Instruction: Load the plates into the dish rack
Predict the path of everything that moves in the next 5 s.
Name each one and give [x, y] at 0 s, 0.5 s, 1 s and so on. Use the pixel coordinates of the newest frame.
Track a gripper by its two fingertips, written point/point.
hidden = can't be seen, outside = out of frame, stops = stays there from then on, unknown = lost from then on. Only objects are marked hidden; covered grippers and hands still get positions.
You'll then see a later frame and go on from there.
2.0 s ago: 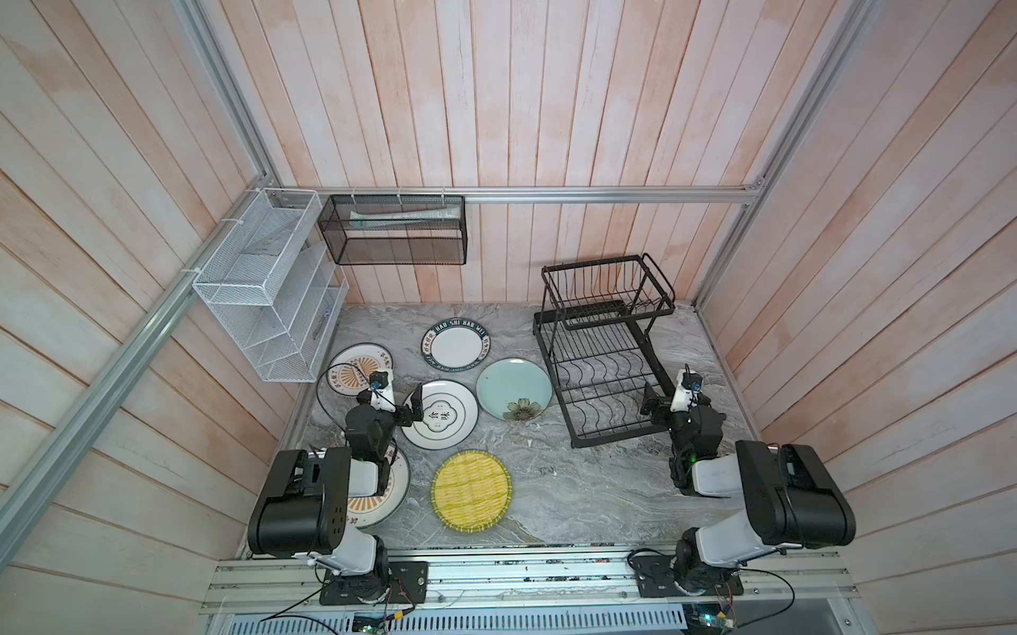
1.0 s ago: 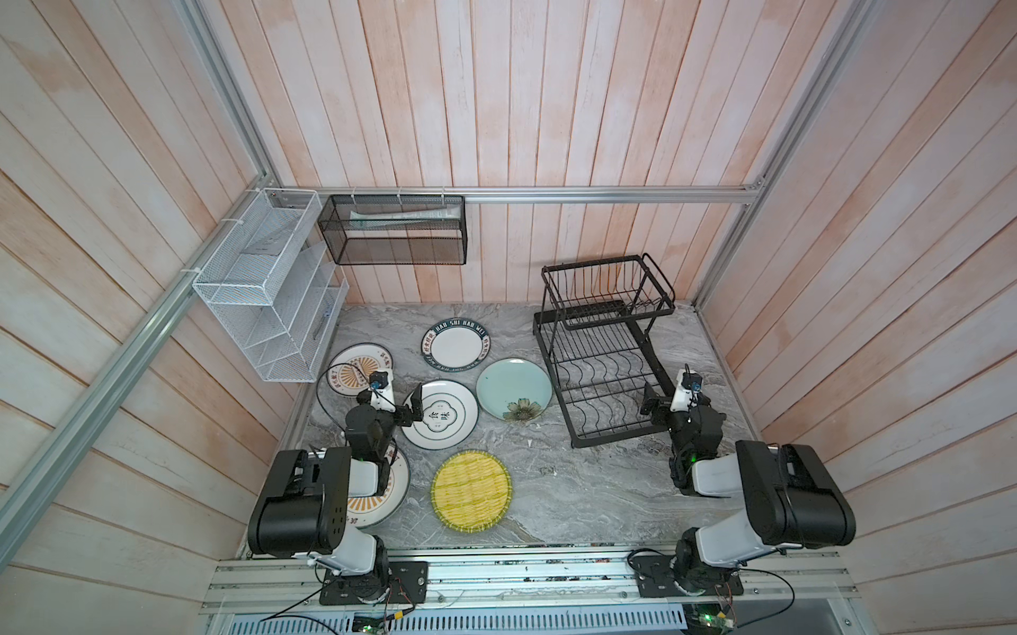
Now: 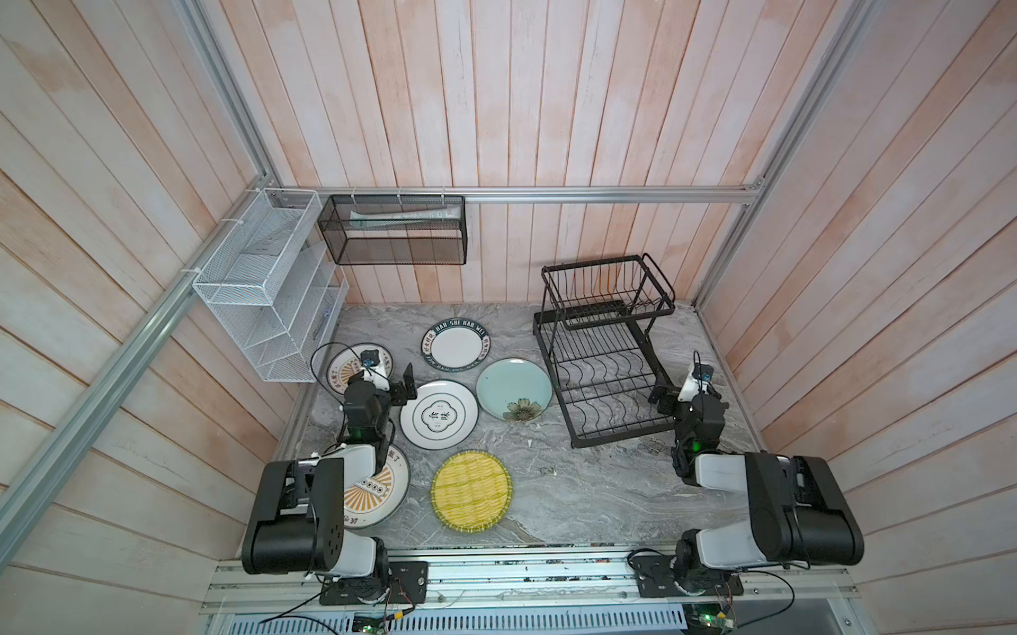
yellow woven plate: [472, 491] [472, 491] [472, 491] [472, 491] [472, 491] [472, 491] [472, 491] [469, 489] [493, 476] [515, 438] [526, 408]
robot's left gripper: [372, 368]/[410, 366] [355, 336]/[395, 329] [385, 332]/[420, 322] [434, 406]/[466, 394] [429, 418]/[461, 402] [430, 414]/[461, 397] [432, 413]/[464, 396] [433, 413]/[466, 397] [436, 415]/[469, 398] [447, 400]/[481, 388] [470, 390]/[498, 387]
robot's right gripper: [659, 375]/[698, 383] [683, 320]/[726, 333] [643, 317]/[677, 322] [553, 428]/[574, 425] [519, 466]/[542, 470] [499, 479]/[516, 483] [496, 481]/[504, 483] [498, 480]/[501, 481] [519, 467]/[521, 468] [546, 433]/[547, 433] [561, 403]/[562, 404]

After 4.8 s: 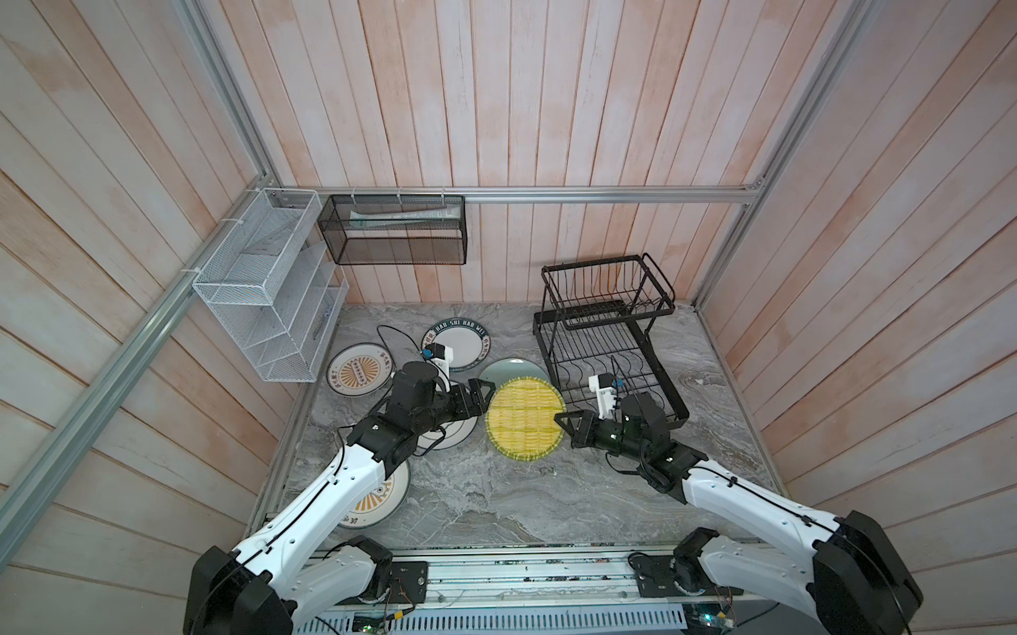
yellow woven plate: [526, 419] [526, 392] [527, 379] [526, 381] [523, 382] [518, 383] [517, 384] [518, 384] [519, 383] [534, 375] [585, 332]
robot's left gripper: [463, 393]/[494, 387] [480, 389]/[500, 386] [496, 391]/[502, 390] [499, 388]/[500, 388] [497, 391]/[498, 390] [490, 393]/[491, 393] stops
robot's right gripper: [556, 417]/[558, 417] [563, 383]/[564, 383] [558, 384]/[559, 385] [559, 384]/[561, 385] [550, 382]/[553, 384] [539, 387]/[541, 388] [534, 391]/[536, 392] [534, 392]/[535, 393] [535, 390]/[536, 390] [548, 384]/[548, 384] [585, 359]/[586, 359]

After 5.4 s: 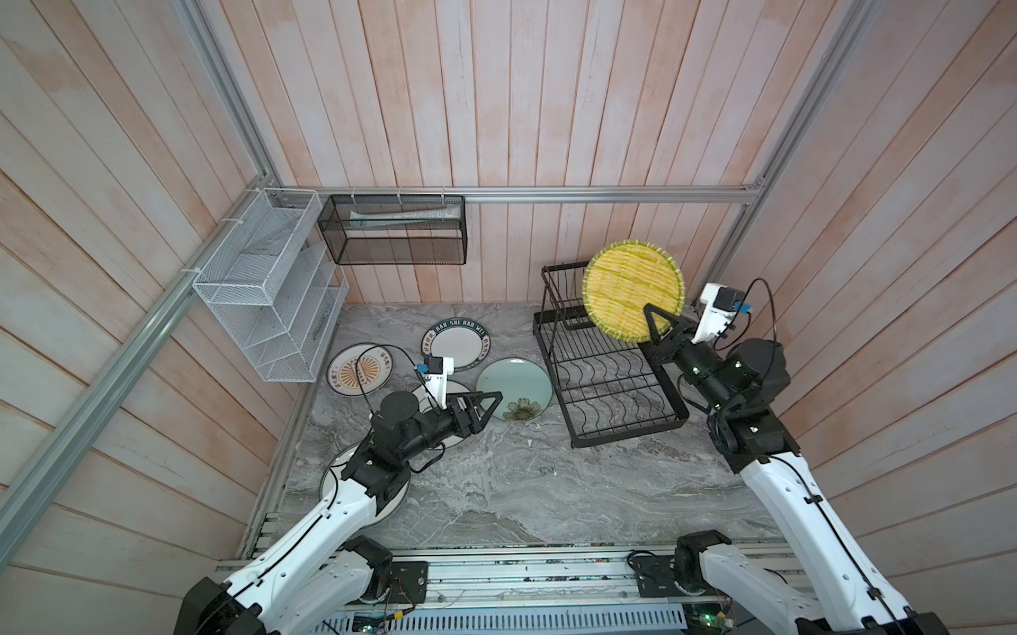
yellow woven plate: [632, 291] [643, 276] [653, 262] [657, 256] [652, 260] [649, 262] [647, 264] [649, 266] stops
robot's right gripper: [646, 306]/[648, 306] [680, 281]/[683, 282] [677, 264]/[680, 263] [671, 267]/[674, 267] [667, 271]/[670, 270] [663, 271]/[666, 271] [659, 273]/[666, 272] [653, 273]/[677, 270] [669, 260]/[699, 260] stops

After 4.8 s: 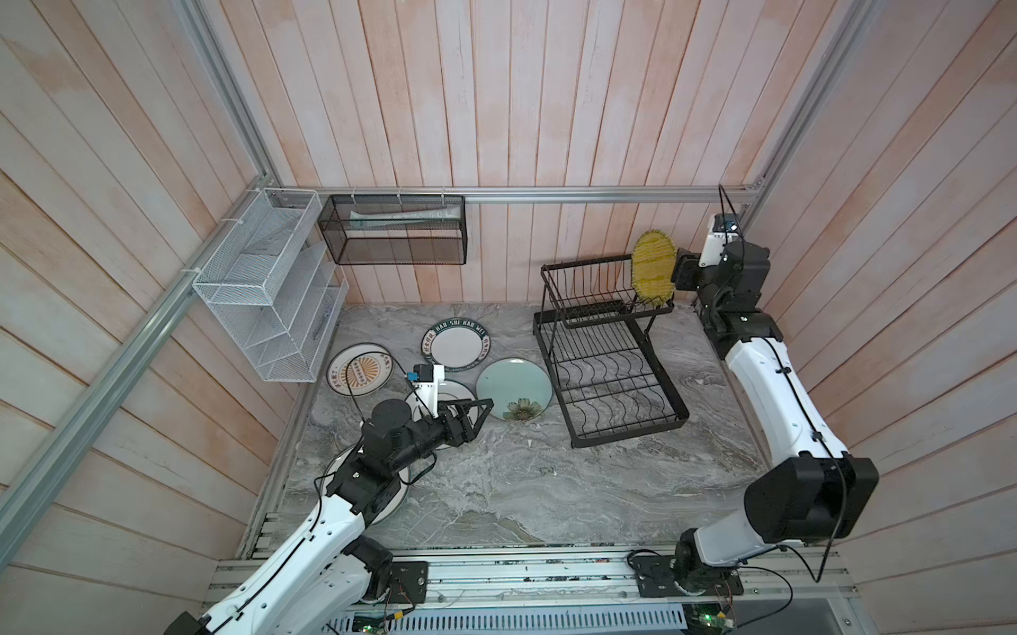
yellow woven plate: [655, 267] [655, 267] [655, 267] [655, 267] [655, 267] [655, 267] [655, 267] [657, 266] [665, 269] [677, 275] [677, 275]
black wire dish rack: [609, 349] [609, 349] [609, 349] [609, 349] [609, 349] [609, 349] [609, 349] [612, 349] [619, 352] [629, 357] [629, 357]
robot's right gripper: [678, 250]/[711, 251] [659, 306]/[687, 309] [612, 373]/[631, 377] [582, 395]/[600, 395] [579, 397]/[594, 397] [560, 407]/[573, 406] [562, 408]/[569, 408] [568, 409]/[570, 408] [582, 411]/[583, 411] [590, 419]/[591, 419] [588, 413]/[601, 413]

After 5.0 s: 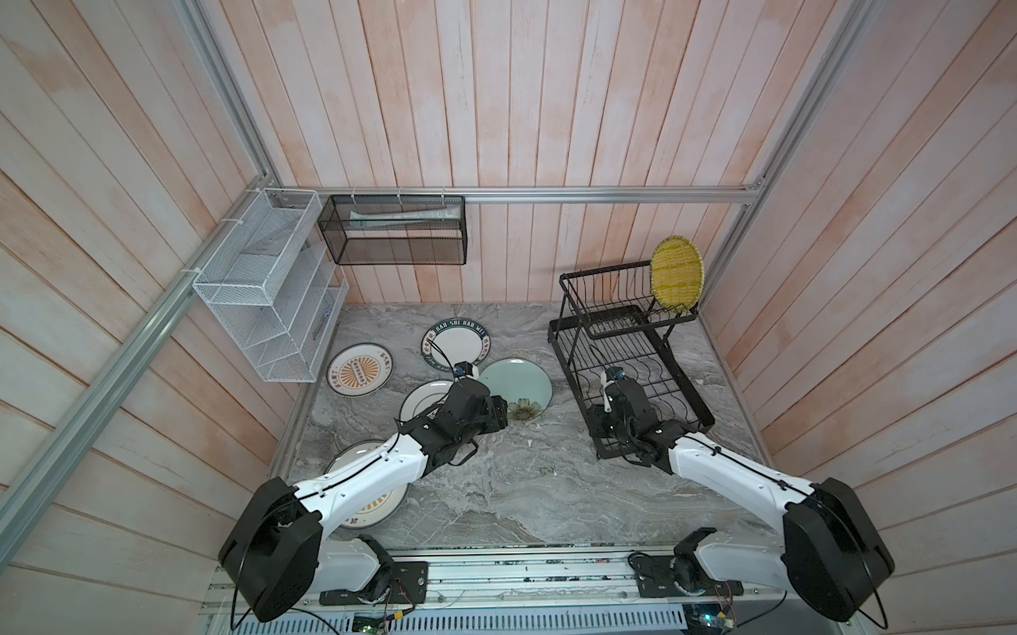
robot's left gripper: [480, 409]/[506, 404] [477, 410]/[502, 405] [475, 413]/[500, 407] [473, 414]/[498, 408] [469, 415]/[495, 409] [467, 416]/[493, 410] stops
robot's right gripper: [588, 413]/[601, 413] [570, 397]/[586, 399] [555, 406]/[571, 411] [537, 402]/[551, 409] [530, 399]/[544, 407] [535, 403]/[548, 411] [541, 401]/[555, 410] [537, 400]/[549, 408] [538, 401]/[543, 405] [539, 400]/[540, 401] [553, 402]/[554, 402]

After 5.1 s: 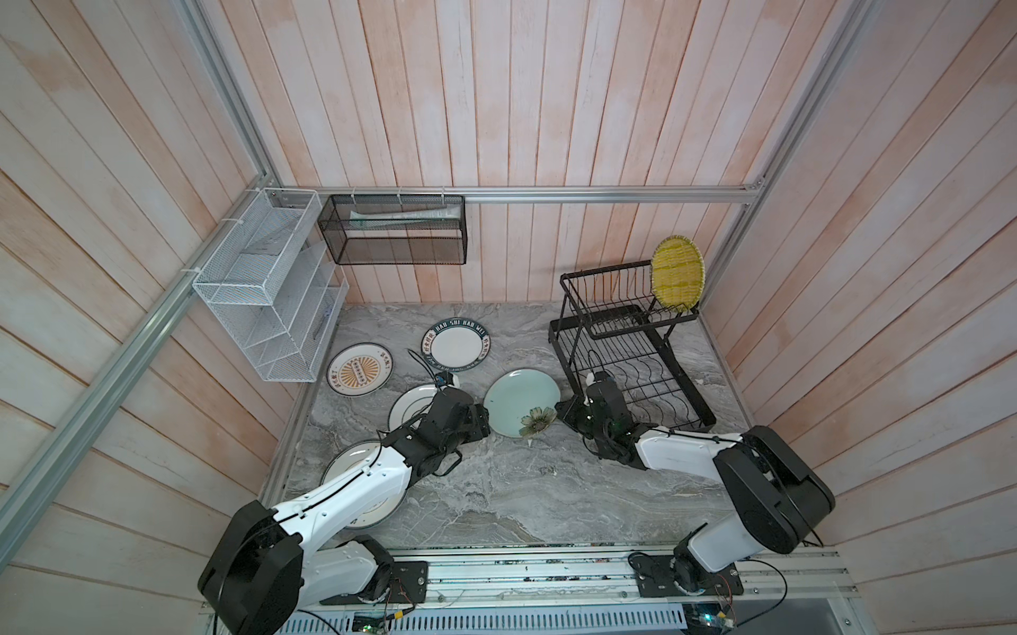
mint green flower plate: [521, 403] [519, 430] [507, 460] [490, 483] [487, 486] [491, 484] [498, 481] [517, 459] [527, 447] [528, 430] [524, 421]
robot's left gripper: [461, 419]/[487, 413] [467, 426]/[492, 420] [467, 425]/[492, 419] [464, 421]/[490, 414] [464, 421]/[489, 415] [463, 423]/[488, 416] [462, 423]/[488, 417] [461, 423]/[487, 417] [468, 423]/[493, 417] [479, 423]/[500, 419] [487, 420]/[497, 418]
robot's right gripper: [557, 405]/[558, 406] [562, 427]/[563, 428] [545, 462]/[546, 462] [530, 476]/[531, 476] [525, 480]/[530, 481] [520, 480]/[522, 481] [530, 476]/[532, 477] [554, 458]/[555, 459] [564, 446]/[565, 447] [561, 429]/[562, 430] [560, 423]/[561, 424]

